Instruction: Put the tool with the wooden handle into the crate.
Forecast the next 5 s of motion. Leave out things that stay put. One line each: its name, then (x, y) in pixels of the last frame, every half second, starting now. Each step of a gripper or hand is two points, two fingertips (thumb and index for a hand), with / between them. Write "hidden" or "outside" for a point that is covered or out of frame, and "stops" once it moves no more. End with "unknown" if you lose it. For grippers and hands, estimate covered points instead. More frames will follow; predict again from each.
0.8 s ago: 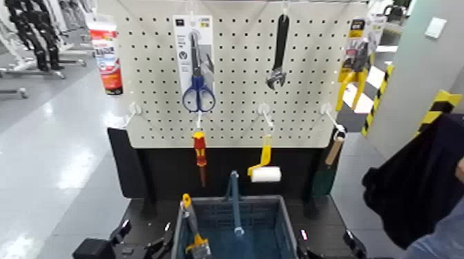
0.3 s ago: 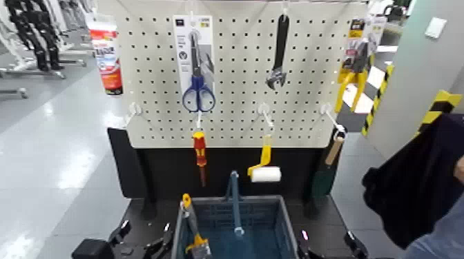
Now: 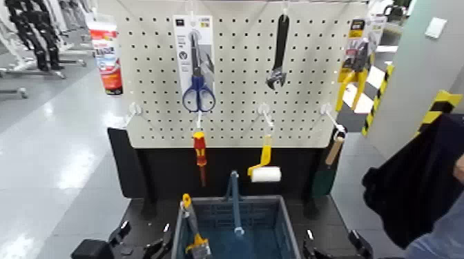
human hand: (454, 172)/(462, 182) (452, 171)/(460, 180) (452, 171)/(460, 180) (452, 170)/(460, 180) (451, 169)/(459, 180) (448, 168)/(456, 179) (444, 168)/(453, 179) (440, 169)/(449, 179) stops
robot's right gripper: (307, 237)/(351, 235) (324, 229)/(365, 221) (339, 216)/(376, 204) (349, 203)/(380, 188) (349, 190)/(376, 175) (341, 179)/(365, 163) (330, 175)/(352, 159) (324, 168)/(345, 153) (323, 160)/(333, 153) (325, 158)/(328, 156) (325, 155)/(328, 153)

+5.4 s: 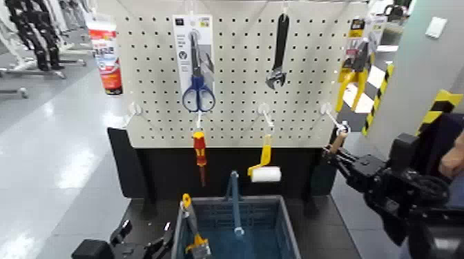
green trowel with wooden handle: (328, 164) (326, 165) (317, 168) (307, 171) (285, 187) (267, 203) (256, 223) (248, 246) (246, 253) stops
robot's right gripper: (325, 153)/(328, 151) (323, 155)/(326, 153) (323, 157)/(327, 155) (308, 161)/(311, 159) (282, 177)/(285, 175) (262, 195)/(265, 193) (254, 200)/(257, 199) (250, 205)/(262, 198) (257, 208)/(278, 194) (271, 205)/(299, 192) (288, 210)/(325, 201)

